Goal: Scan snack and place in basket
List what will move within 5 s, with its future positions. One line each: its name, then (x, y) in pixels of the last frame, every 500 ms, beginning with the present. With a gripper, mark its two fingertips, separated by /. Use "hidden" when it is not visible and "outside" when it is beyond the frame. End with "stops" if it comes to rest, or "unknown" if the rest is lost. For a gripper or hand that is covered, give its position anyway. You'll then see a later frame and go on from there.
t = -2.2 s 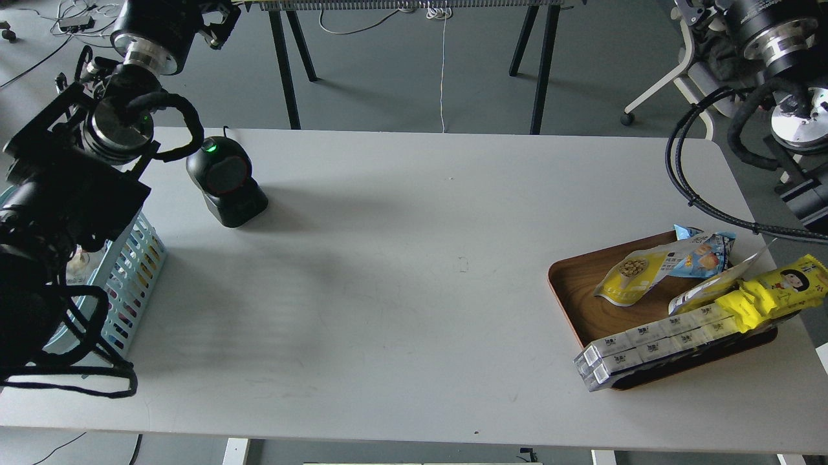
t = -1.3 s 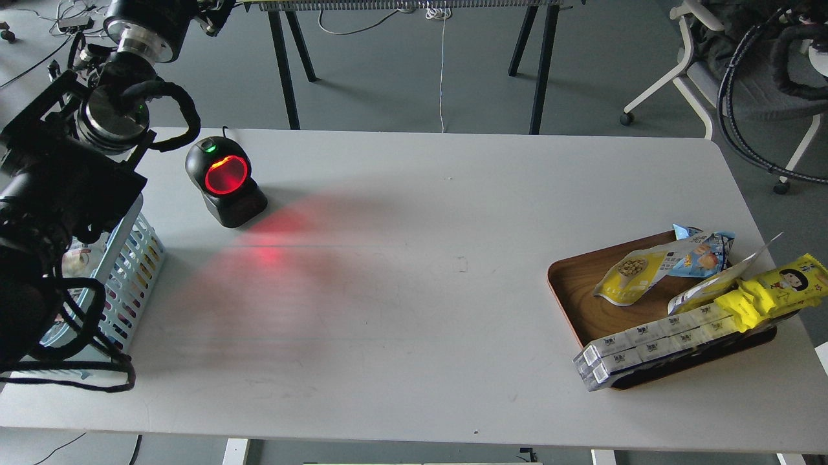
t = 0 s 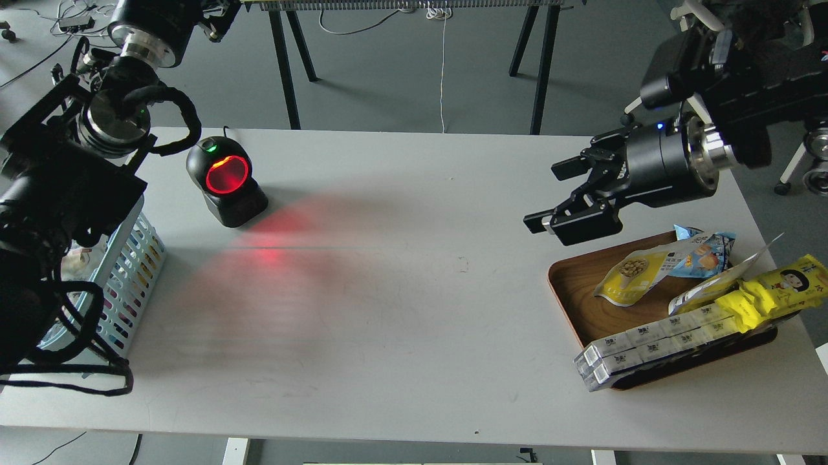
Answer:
yellow and white snack pouch: (647, 271) (647, 271) (646, 272) (645, 271) (638, 253) (589, 207) (497, 201) (417, 246) (402, 260) (411, 272) (415, 274)
robot's right gripper: (536, 224)/(561, 175) (635, 277)/(645, 223) (664, 260)/(670, 235) (664, 257)/(665, 254) (658, 242)/(658, 242) (621, 185)/(621, 185) (497, 187)/(497, 187) (440, 225)/(440, 225) (416, 242)/(416, 242) (416, 249)/(417, 239) (395, 238)/(404, 187)

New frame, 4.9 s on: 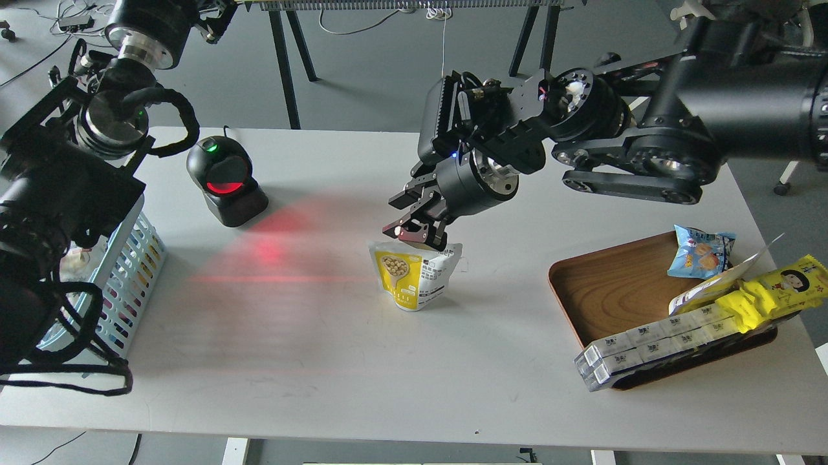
yellow and white snack pouch: (415, 274) (415, 276) (415, 276) (415, 276) (415, 276) (415, 276) (415, 276) (415, 276) (415, 274) (408, 251) (364, 215)
robot's left gripper: outside outside outside outside outside/(417, 14) (451, 225)/(428, 167) (423, 265)/(410, 211) (431, 270)/(423, 233) (419, 252)/(418, 249) (401, 238)/(401, 238) (351, 182)/(351, 182)
robot's right gripper: (397, 240)/(405, 195) (395, 111)/(430, 65) outside outside outside outside/(703, 16) outside/(682, 25) outside outside outside outside

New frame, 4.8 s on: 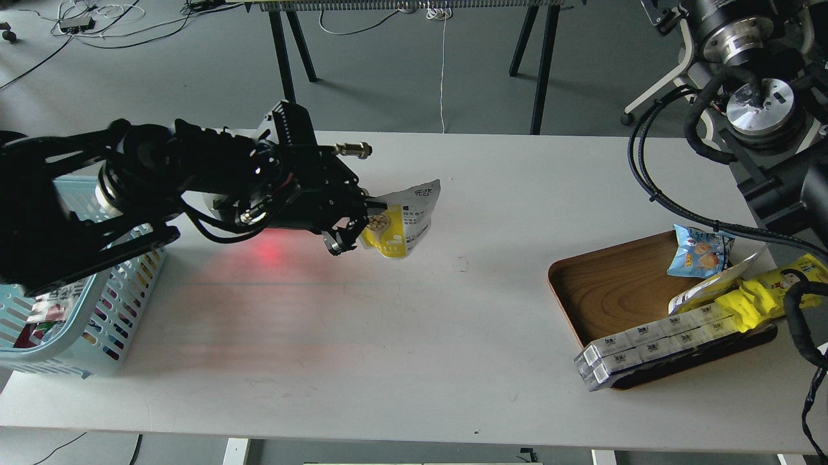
yellow and white snack pouch: (397, 220) (287, 204) (271, 207) (268, 205) (288, 199) (288, 177) (284, 176) (279, 190) (188, 160) (75, 191) (47, 220)
robot's left gripper: (385, 196)/(385, 196) (267, 181)/(267, 180) (250, 182)/(250, 181) (249, 180)/(249, 180) (271, 174)/(271, 174) (267, 151)/(266, 150) (262, 148)/(262, 147) (260, 167)/(259, 166) (159, 121)/(158, 120) outside outside

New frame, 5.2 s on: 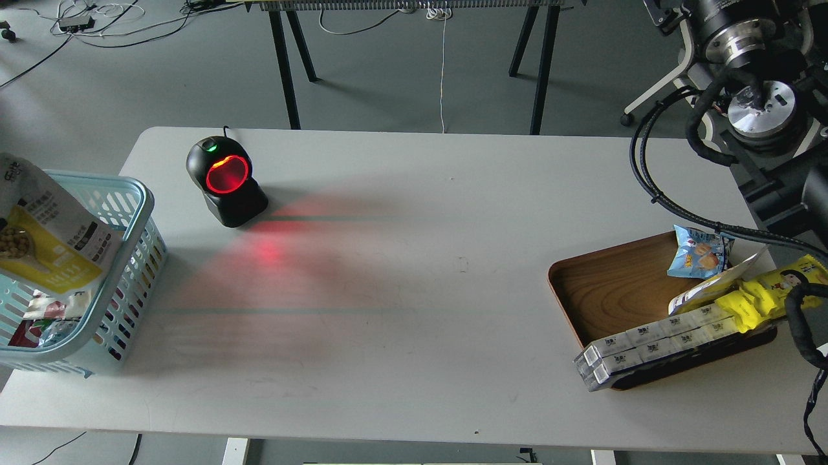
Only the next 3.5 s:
yellow and white snack pouch: (47, 229) (32, 227) (25, 225) (19, 202) (12, 245) (15, 310) stops

